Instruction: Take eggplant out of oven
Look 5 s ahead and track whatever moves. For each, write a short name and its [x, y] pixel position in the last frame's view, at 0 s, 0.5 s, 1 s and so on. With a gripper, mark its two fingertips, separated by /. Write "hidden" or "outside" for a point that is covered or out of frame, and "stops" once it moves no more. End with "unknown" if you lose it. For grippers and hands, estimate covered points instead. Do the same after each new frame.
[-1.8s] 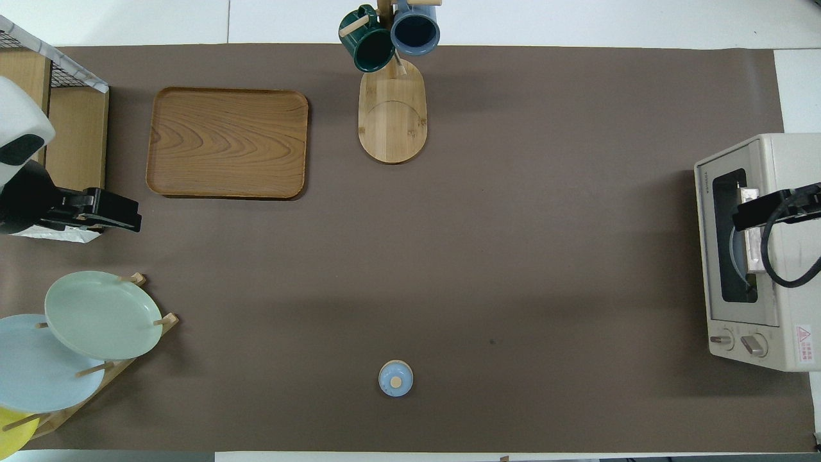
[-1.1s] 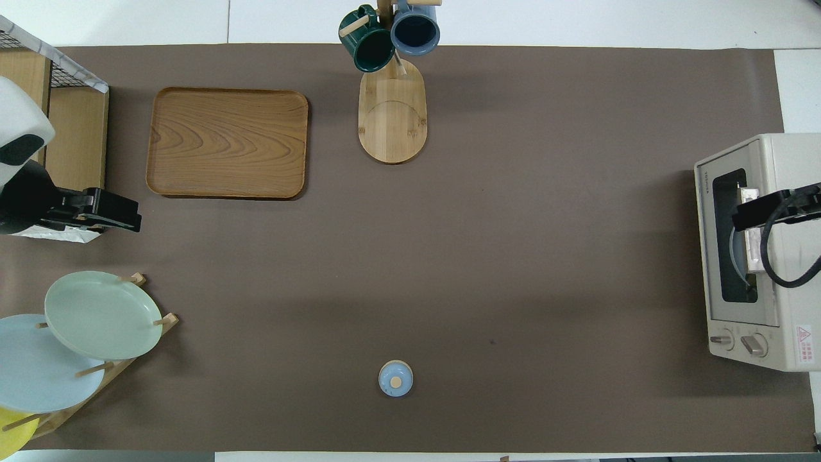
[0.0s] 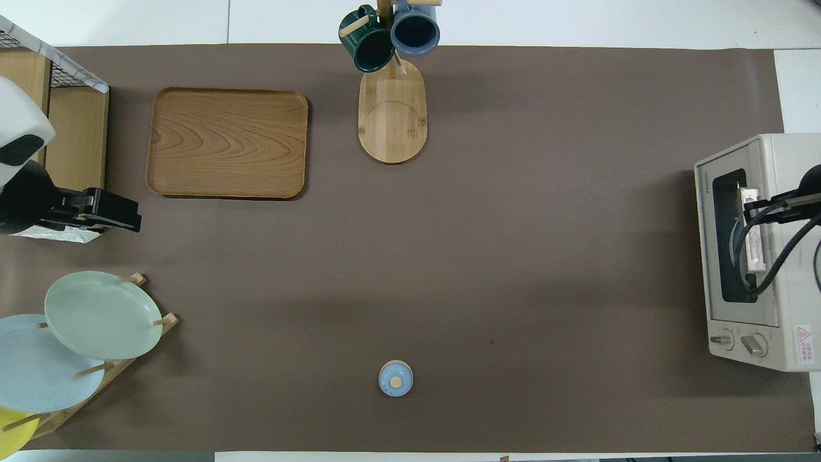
toaster oven door: [738, 234] [738, 234] [729, 234] [695, 237] [676, 239] [664, 241] stops
light blue plate: [770, 249] [770, 249] hidden hidden hidden [770, 249] hidden hidden [718, 242] [699, 231] hidden
robot's right gripper: [752, 224]/[752, 224] [761, 231]/[761, 231] [743, 228]/[742, 228] [665, 228]/[665, 228] [633, 231]/[633, 231] [610, 232]/[609, 232] [621, 215]/[619, 216] [694, 241]/[666, 243] [685, 246]/[667, 248] [672, 248]/[669, 248] [556, 242]/[555, 243]

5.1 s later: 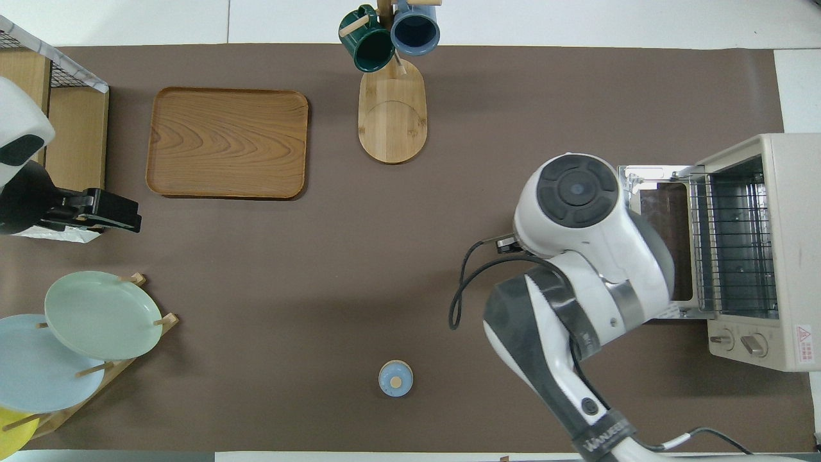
toaster oven door: [663, 241] [663, 241] [663, 241] [663, 241] [663, 241] [664, 241] [688, 236] [718, 234] [736, 234] stops
light blue plate: hidden [464, 243] [434, 247] stops
dark purple eggplant: hidden [484, 241] [452, 247] stops
robot's left gripper: [132, 222]/[60, 222] [130, 223]/[59, 223] [126, 223]/[55, 224] [126, 217]/[55, 218] [197, 208]/[131, 210] [360, 226]/[304, 230] [460, 256]/[412, 259] [468, 247]/[421, 251] [468, 248]/[422, 251] stops
robot's right gripper: [534, 245]/[533, 245] [408, 250]/[407, 250] [392, 248]/[376, 249] [508, 215]/[492, 218] [593, 247]/[593, 247] [616, 254]/[616, 254] [653, 246]/[652, 246] [768, 252]/[768, 252] [762, 243]/[750, 246] [798, 211]/[733, 227] [798, 216]/[729, 230]

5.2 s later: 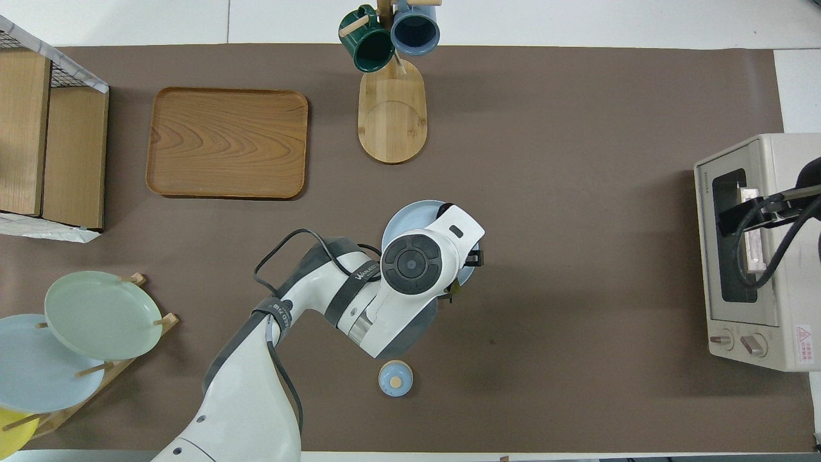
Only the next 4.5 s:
dark purple eggplant: [448, 248] [446, 248] [438, 240] [401, 219] [249, 150] [218, 132] [224, 137] stops
robot's left gripper: [466, 256]/[423, 258] [457, 253]/[427, 255] [444, 246]/[428, 247] [404, 221]/[387, 224] [258, 156]/[241, 158] [224, 138]/[209, 140] [230, 139]/[204, 140] [228, 130]/[183, 132] [188, 133]/[134, 135] [135, 194]/[69, 195]

